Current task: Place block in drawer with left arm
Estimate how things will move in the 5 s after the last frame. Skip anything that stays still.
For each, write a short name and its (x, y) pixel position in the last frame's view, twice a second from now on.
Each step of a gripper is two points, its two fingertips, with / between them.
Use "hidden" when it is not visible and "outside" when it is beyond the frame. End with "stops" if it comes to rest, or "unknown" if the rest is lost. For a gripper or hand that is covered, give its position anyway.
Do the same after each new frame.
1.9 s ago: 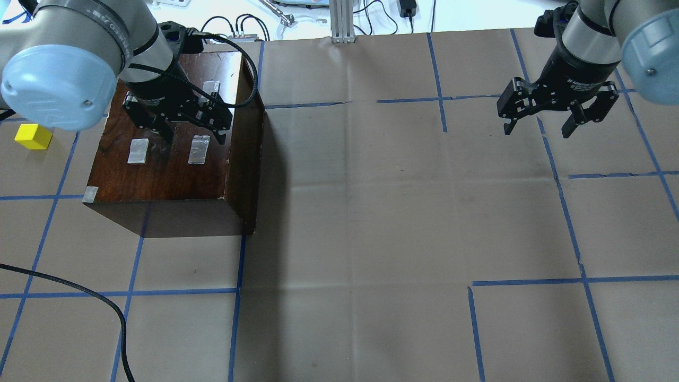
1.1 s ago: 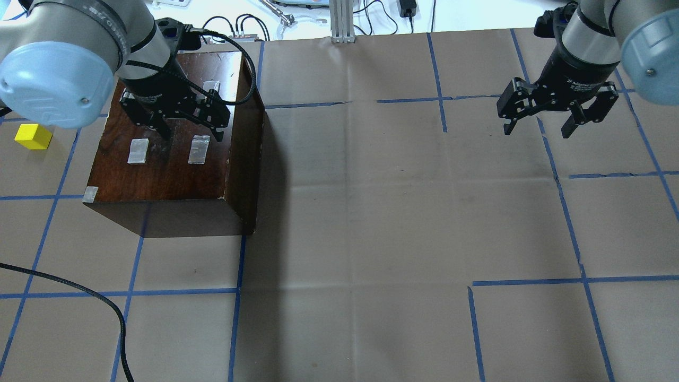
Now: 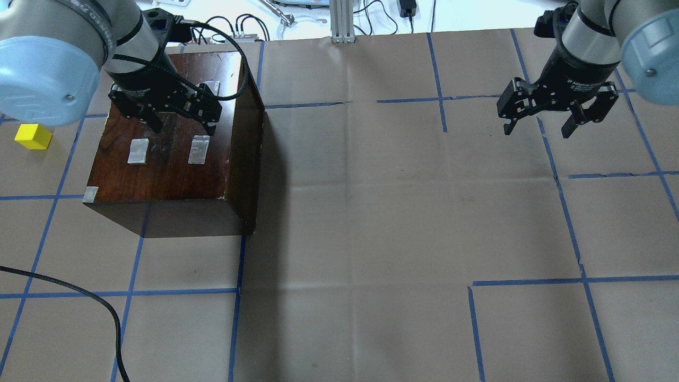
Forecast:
robot's left gripper: (163, 129)/(211, 131) (131, 128)/(181, 126) (44, 129)/(91, 125) (23, 143)/(64, 137) (56, 143)/(89, 134) (72, 139)/(100, 128) (77, 137)/(104, 125) (83, 138)/(108, 126) (86, 141)/(112, 128) stops

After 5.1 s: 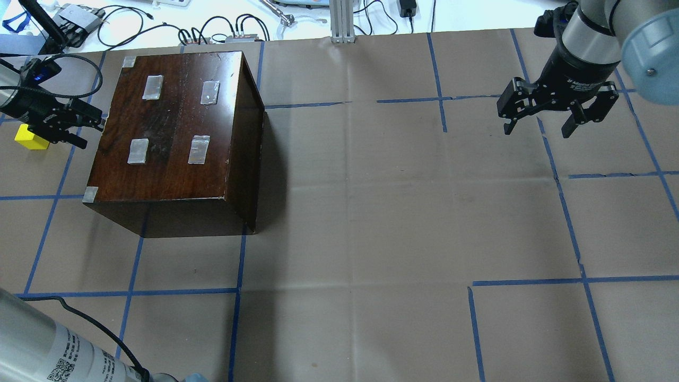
wooden drawer: hidden (143, 138) (134, 140) (121, 142) (107, 144) (95, 145) (90, 145) (87, 145) stops
robot's left gripper: (87, 145)/(113, 133) (77, 149)/(104, 139) (62, 153)/(91, 143) (47, 157)/(78, 148) (32, 160)/(63, 151) (19, 165)/(51, 156) (12, 167)/(45, 158) (6, 164)/(39, 156) outside/(22, 146) outside/(18, 133) outside/(26, 129)

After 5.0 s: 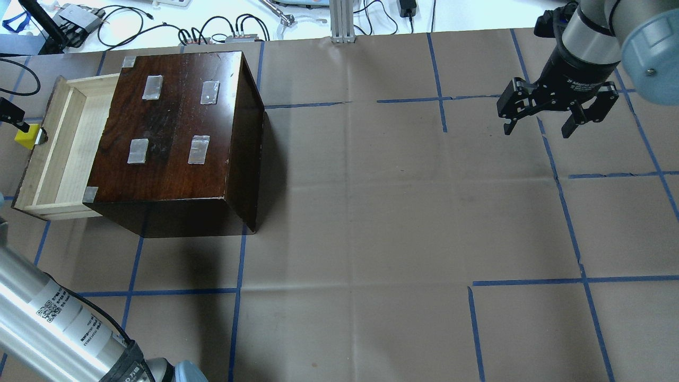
yellow block: (34, 136) (34, 136) (33, 136) (26, 134) (12, 123) (3, 119) (20, 128) (45, 137) (71, 145) (80, 147) (84, 150)
robot's left gripper: outside/(26, 129) (7, 136)/(39, 134) (15, 140)/(45, 137) (24, 138)/(46, 136) (14, 125)/(33, 123) outside/(10, 114) (30, 136)/(53, 133) (67, 151)/(88, 149) (78, 149)/(99, 147) (83, 148)/(103, 146) (81, 147)/(105, 145)

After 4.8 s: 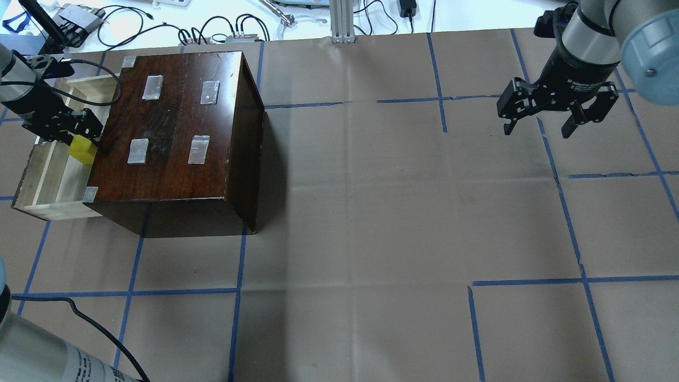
robot's left gripper: (83, 148)/(104, 146) (64, 139)/(100, 136) (42, 132)/(84, 129) (98, 148)/(143, 143) (172, 162)/(220, 158) (191, 159)/(239, 158) (186, 157)/(234, 158) (181, 155)/(229, 158) stops

